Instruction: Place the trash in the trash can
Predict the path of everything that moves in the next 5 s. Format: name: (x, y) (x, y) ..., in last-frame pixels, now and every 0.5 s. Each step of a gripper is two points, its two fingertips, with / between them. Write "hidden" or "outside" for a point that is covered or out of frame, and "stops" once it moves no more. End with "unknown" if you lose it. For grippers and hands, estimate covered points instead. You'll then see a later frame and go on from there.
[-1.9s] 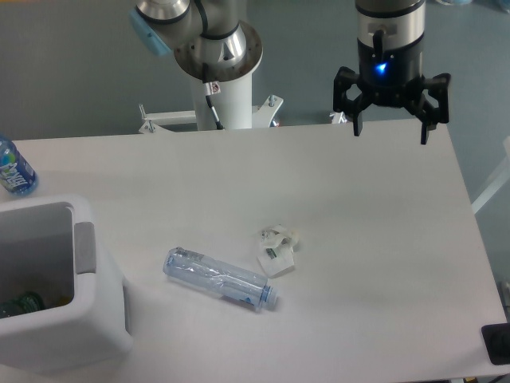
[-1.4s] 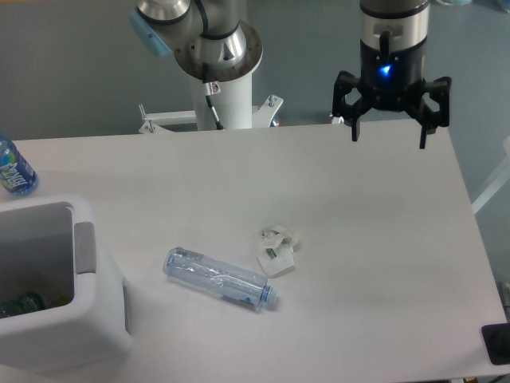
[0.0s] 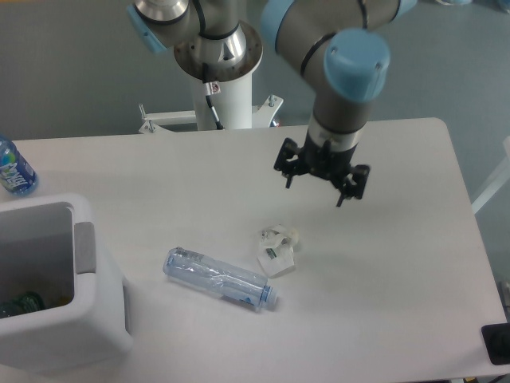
crumpled white wrapper: (277, 251) (277, 251) (277, 251) (278, 251) (280, 253) (300, 246) (319, 242) (265, 241) (131, 244) (38, 251) hidden
gripper: (337, 201)/(290, 184) (308, 226)/(268, 206) (293, 249)/(258, 225) (288, 253)/(259, 233) (276, 243)/(276, 243) (289, 234)/(289, 234) (307, 230)/(307, 230) (286, 225)/(286, 225) (110, 232)/(110, 232) (5, 233)/outside (22, 242)/outside

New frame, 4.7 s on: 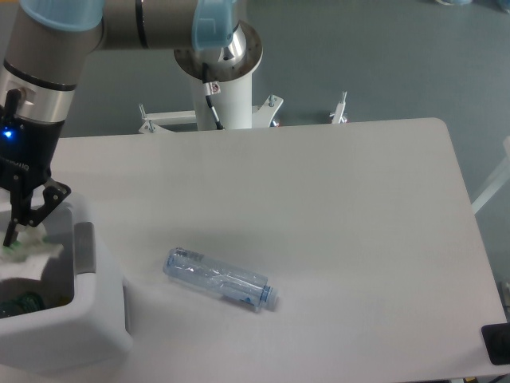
gripper: (22, 244)/outside (33, 244)/outside (200, 261)/(138, 263) (296, 249)/(258, 275) (307, 264)/(277, 293) (305, 272)/(278, 302) (304, 279)/(278, 308) (296, 288)/(272, 314) (289, 290)/(270, 311) (283, 290)/(267, 307) (276, 295)/(267, 305)

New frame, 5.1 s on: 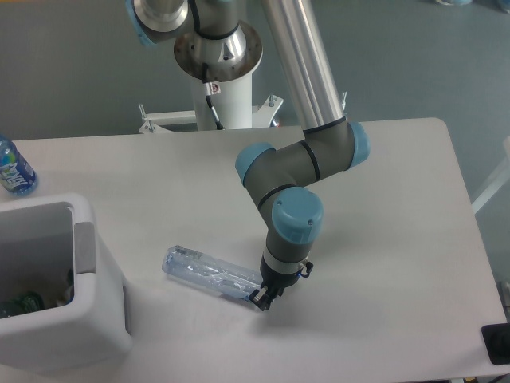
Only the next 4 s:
clear plastic bottle: (218, 275) (223, 279) (235, 282) (269, 274) (241, 240) (110, 211) (63, 227) (46, 243) (47, 257)
gripper: (276, 295)/(267, 304) (282, 302)/(275, 308) (302, 303)/(295, 310) (352, 287)/(345, 295) (333, 256)/(323, 262) (184, 236)/(165, 238) (86, 267)/(65, 266) (80, 281)/(59, 279) (68, 306)/(48, 304)

